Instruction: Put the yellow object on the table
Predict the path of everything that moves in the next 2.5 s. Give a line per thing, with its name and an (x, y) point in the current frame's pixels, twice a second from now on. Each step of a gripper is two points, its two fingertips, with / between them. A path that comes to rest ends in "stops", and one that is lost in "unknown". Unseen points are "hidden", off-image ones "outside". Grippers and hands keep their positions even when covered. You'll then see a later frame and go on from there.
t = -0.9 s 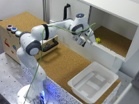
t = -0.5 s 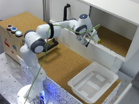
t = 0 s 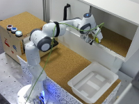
yellow block: (98, 40) (98, 40) (97, 40) (96, 40) (89, 40) (79, 47)
gripper: (99, 39)/(94, 35) (100, 39)/(95, 35) (99, 39)/(95, 36) (97, 38)/(96, 37) (90, 39)/(88, 37) (79, 46)/(77, 44)

